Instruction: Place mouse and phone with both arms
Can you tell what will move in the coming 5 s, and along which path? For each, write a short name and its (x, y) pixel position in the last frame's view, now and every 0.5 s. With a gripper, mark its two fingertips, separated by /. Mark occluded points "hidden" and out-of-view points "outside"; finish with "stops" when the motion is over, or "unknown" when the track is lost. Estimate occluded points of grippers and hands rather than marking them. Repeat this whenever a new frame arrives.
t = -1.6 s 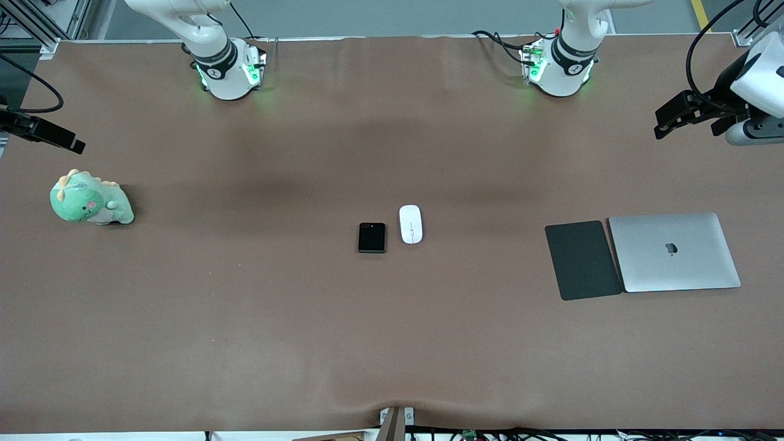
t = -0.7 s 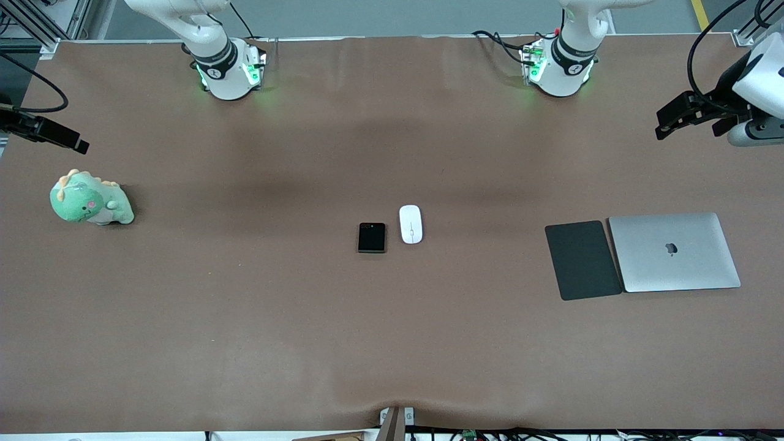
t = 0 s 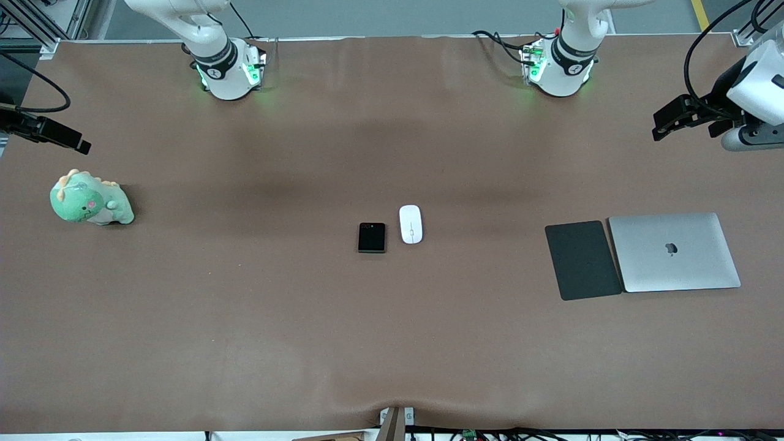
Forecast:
robot's left gripper: (655, 138)/(706, 134) (633, 140)/(684, 135) (578, 170)/(625, 167) (511, 193)/(553, 187) (457, 205)/(495, 197) (418, 218)/(451, 210) (403, 223)/(434, 216) (396, 226)/(427, 219) (396, 227)/(426, 222) stops
robot's right gripper: (43, 138)/(88, 149) (43, 138)/(88, 149) (44, 139)/(89, 149) (44, 139)/(90, 150) (46, 141)/(91, 151) (47, 142)/(92, 152) (51, 144)/(96, 153) (52, 144)/(97, 153) (52, 144)/(98, 153) (62, 148)/(107, 156) (150, 210)/(192, 212)

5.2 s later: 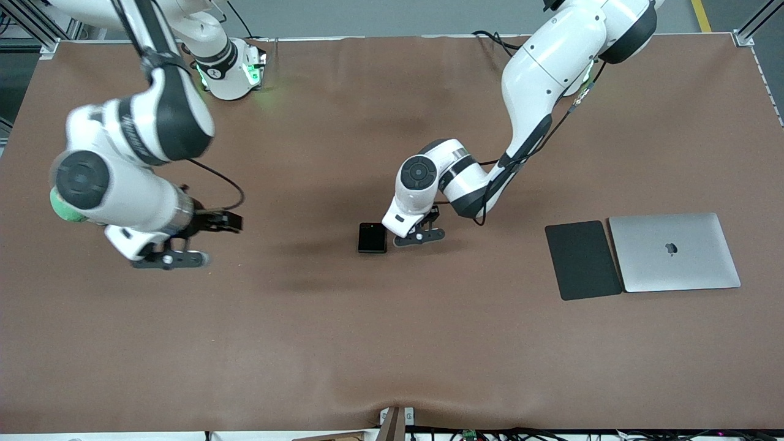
small black phone: (372, 238) (372, 238) (372, 238) (372, 238) (372, 238) (372, 238) (372, 238) (372, 238) (354, 247) (278, 264) (232, 260)
robot's left gripper: (398, 228)/(419, 224) (400, 229)/(420, 226) (404, 238)/(424, 234) (429, 254)/(450, 248) (468, 269)/(491, 264) (514, 274)/(538, 271) (577, 276)/(601, 272) (578, 269)/(600, 265) stops
robot's right gripper: (197, 230)/(237, 229) (228, 245)/(266, 243) (261, 253)/(297, 250) (292, 261)/(326, 258) (343, 252)/(375, 250) (351, 250)/(383, 249) (355, 249)/(386, 248) (360, 248)/(386, 247) (346, 256)/(372, 257) (254, 274)/(282, 280) (202, 265)/(228, 270)

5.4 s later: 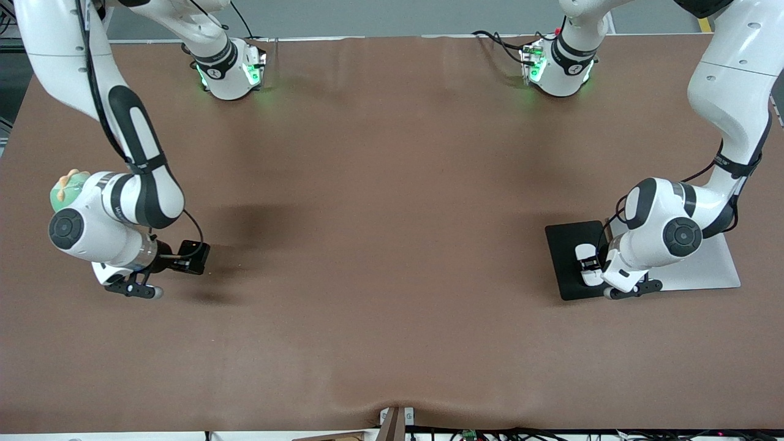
small black phone: (192, 257) (163, 255) (156, 246) stops
robot's left gripper: (579, 268)/(599, 264) (578, 268)/(597, 264) (577, 268)/(597, 264) (576, 267)/(596, 263) (575, 267)/(595, 263) (571, 268)/(602, 262) (580, 279)/(612, 273) (613, 281)/(651, 274) (632, 261)/(676, 252) (651, 217)/(700, 211) (657, 175)/(707, 169)
robot's right gripper: (176, 266)/(200, 270) (147, 265)/(171, 266) (142, 256)/(165, 256) (140, 255)/(168, 255) (130, 262)/(163, 260) (90, 232)/(128, 232) (50, 198)/(94, 196) (58, 184)/(104, 183) (32, 150)/(83, 151) stops

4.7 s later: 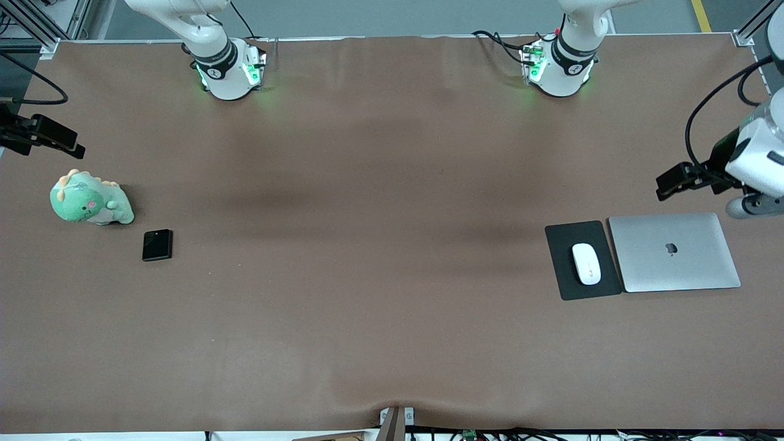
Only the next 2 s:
robot's left gripper: (660, 197)/(710, 191) (658, 161)/(708, 155) (657, 149)/(707, 143) stops
robot's right gripper: (32, 151)/(82, 154) (29, 154)/(79, 158) (27, 163)/(77, 166) (47, 166)/(97, 167) (60, 168)/(110, 167)

